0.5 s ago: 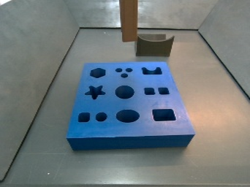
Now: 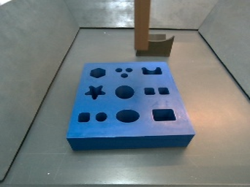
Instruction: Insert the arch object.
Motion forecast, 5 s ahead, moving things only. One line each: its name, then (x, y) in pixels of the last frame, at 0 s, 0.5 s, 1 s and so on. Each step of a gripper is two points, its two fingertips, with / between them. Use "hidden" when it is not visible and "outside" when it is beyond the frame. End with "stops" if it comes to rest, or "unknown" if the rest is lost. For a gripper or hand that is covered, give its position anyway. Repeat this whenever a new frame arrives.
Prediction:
brown arch peg: (142, 14) (145, 22) (148, 31) (151, 39) (154, 40) (156, 40) (158, 41) (155, 41) (156, 42) (157, 44) (155, 49)
robot gripper: outside outside outside (147, 30)/(138, 23) (148, 31)/(142, 24) (150, 32)/(145, 25) (150, 33)/(147, 25) (147, 33)/(143, 25) (148, 34)/(144, 26) (149, 37)/(145, 28) (147, 41)/(144, 33)

